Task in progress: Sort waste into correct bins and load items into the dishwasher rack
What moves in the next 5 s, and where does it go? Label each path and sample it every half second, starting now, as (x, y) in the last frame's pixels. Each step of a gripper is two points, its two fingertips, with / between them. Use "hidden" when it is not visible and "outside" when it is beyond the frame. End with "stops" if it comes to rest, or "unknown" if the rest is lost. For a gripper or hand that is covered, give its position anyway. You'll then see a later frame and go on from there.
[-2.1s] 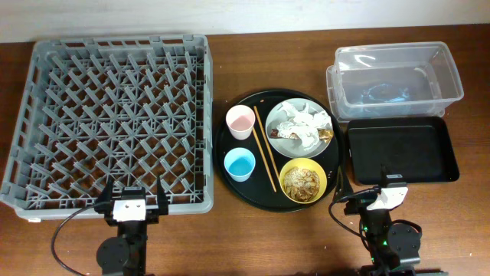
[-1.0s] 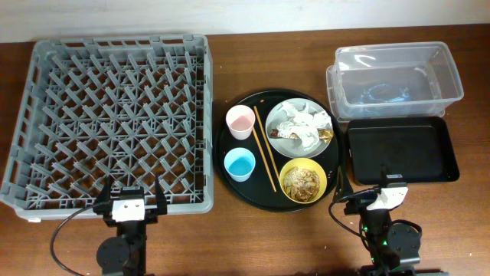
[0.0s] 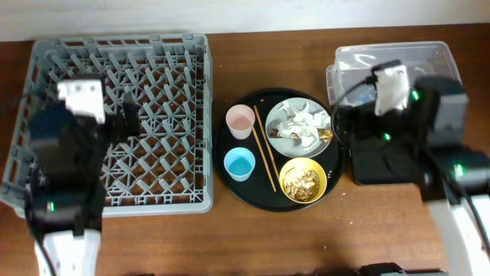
crumpled white napkin: (304, 124) (304, 124) (300, 123) (334, 73) (404, 63) (399, 84) (399, 84) (399, 84) (399, 84) hidden (399, 84)
gold and brown wrapper: (302, 134) (302, 134) (311, 136) (345, 87) (390, 77) (384, 93) (384, 93) (384, 93) (384, 93) hidden (384, 93)
yellow bowl: (302, 180) (302, 180) (302, 180) (302, 180) (302, 180) (302, 180) (302, 180) (304, 180) (328, 163) (369, 133) (381, 124)
food scraps: (302, 184) (302, 184) (302, 184) (302, 184) (302, 184) (302, 184) (302, 184) (303, 184) (327, 168) (373, 146) (387, 151)
robot's left gripper: (75, 98)/(128, 98) (108, 97)/(150, 98) stops
robot's right gripper: (332, 108)/(374, 97) (288, 125)/(319, 109) (294, 132)/(298, 129) (355, 49)/(355, 49) (397, 45)/(409, 57) (323, 89)/(351, 100) (271, 159)/(296, 158) (281, 181)/(284, 181) (289, 176)/(289, 176) (374, 117)/(374, 117) (380, 118)/(380, 118)

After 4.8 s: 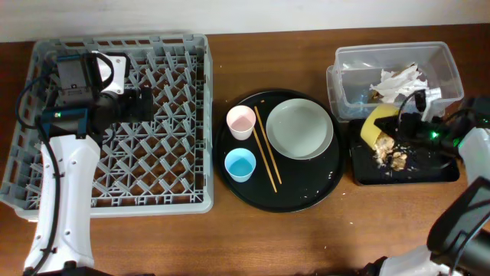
yellow bowl: (379, 126) (384, 121) (362, 131) (318, 156) (306, 169) (302, 174) stops
robot's right gripper: (376, 121)/(376, 121) (394, 113)/(394, 113) (379, 110)/(379, 110) (292, 168)/(292, 168) (283, 184)/(290, 183) (244, 152)/(269, 147) (249, 155)/(267, 151) (246, 157)/(261, 154) (249, 159)/(261, 157) stops

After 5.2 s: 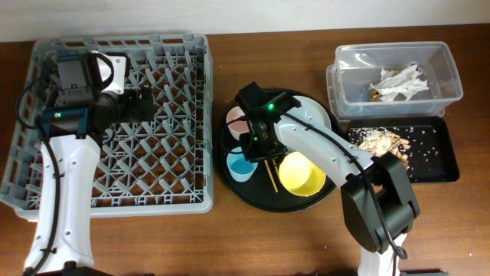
blue cup: (242, 165) (243, 142) (243, 83) (212, 80) (192, 82) (197, 82) (195, 99) (189, 128) (183, 157) (185, 163) (189, 163)
robot's left gripper: (110, 99)/(151, 100) (120, 100)/(159, 102) (192, 77)/(199, 98) (200, 83)/(201, 101) (203, 81)/(204, 102) (197, 82)/(198, 97) (174, 72)/(186, 80) (150, 120)/(177, 121) (167, 157)/(192, 158) (171, 157)/(198, 158) (167, 97)/(200, 94)
robot's right gripper: (252, 158)/(258, 157) (262, 135)/(262, 135) (264, 76)/(264, 76) (214, 75)/(214, 75) (207, 82)/(207, 82) (212, 82)/(215, 78) (234, 89)/(260, 92) (277, 95)/(310, 102) (279, 99)/(312, 106) (279, 101)/(312, 108) (247, 111)/(266, 113)

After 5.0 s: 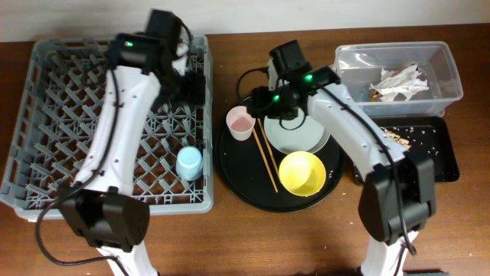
pink cup: (240, 122) (241, 121) (246, 77) (222, 67) (225, 62) (229, 58) (219, 61) (219, 60) (202, 62) (182, 90) (188, 105)
robot's left gripper: (168, 102)/(201, 100) (155, 89)/(183, 81) (199, 66)/(212, 67) (230, 63)/(228, 71) (236, 65)/(235, 73) (221, 61)/(220, 67) (218, 60)/(217, 66) (218, 60)/(217, 65) (194, 62)/(207, 66) (166, 86)/(191, 91) (173, 102)/(202, 108)
robot's right gripper: (248, 110)/(268, 112) (254, 122)/(254, 122) (271, 63)/(271, 63) (235, 64)/(235, 64) (241, 57)/(241, 57) (245, 56)/(245, 56) (235, 60)/(235, 60) (231, 59)/(235, 57) (264, 60)/(279, 68) (281, 80)/(304, 89) (284, 86)/(309, 96)

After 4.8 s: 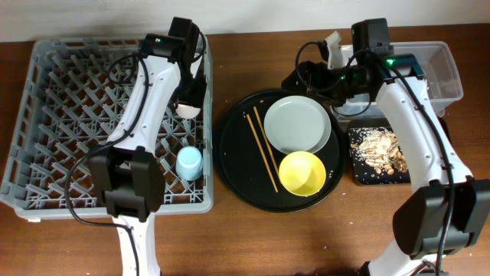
yellow bowl: (302, 174) (302, 174) (302, 174) (302, 174) (302, 174) (298, 158) (299, 153) (305, 165) (306, 167) (298, 146) (178, 53)
grey plate: (297, 125) (297, 125) (297, 125) (297, 125) (297, 125) (287, 121) (280, 118) stops
wooden chopstick A: (263, 154) (263, 154) (263, 154) (263, 154) (263, 154) (261, 155) (254, 158) (245, 162) stops
wooden chopstick B: (267, 145) (267, 145) (267, 145) (267, 145) (267, 145) (263, 147) (257, 149) stops
robot's left gripper: (175, 100)/(197, 104) (174, 92)/(208, 96) (179, 63)/(216, 66) (179, 61)/(217, 64) (178, 60)/(217, 63) (178, 60)/(217, 63) (180, 60)/(219, 63) (205, 74)/(242, 79) (274, 149)/(298, 163) (279, 159)/(279, 159) (134, 31)/(134, 31)
robot's right gripper: (283, 85)/(307, 95) (285, 93)/(312, 102) (310, 143)/(345, 148) (318, 166)/(329, 168) (321, 172)/(325, 173) (322, 171)/(322, 171) (318, 147)/(318, 147) (311, 148)/(336, 153) (393, 112)/(417, 132) (388, 113)/(420, 139) (388, 113)/(420, 139)

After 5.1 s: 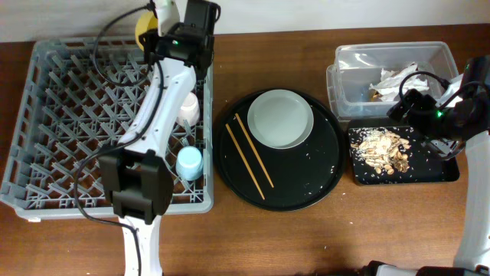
yellow bowl: (149, 31) (162, 44) (177, 60) (188, 72) stops
grey plate: (280, 119) (280, 119) (280, 119) (280, 119) (280, 119) (280, 119) (280, 116) (209, 55) hidden (145, 65) (153, 75)
robot's left gripper: (141, 38)/(141, 38) (155, 56)/(155, 56) (168, 76)/(175, 78) (192, 66)/(213, 71) (251, 98)/(272, 106) (244, 113)/(254, 117) (252, 113)/(252, 113) (201, 52)/(201, 52) (99, 37)/(99, 37) (124, 51)/(129, 52) (139, 43)/(171, 42)

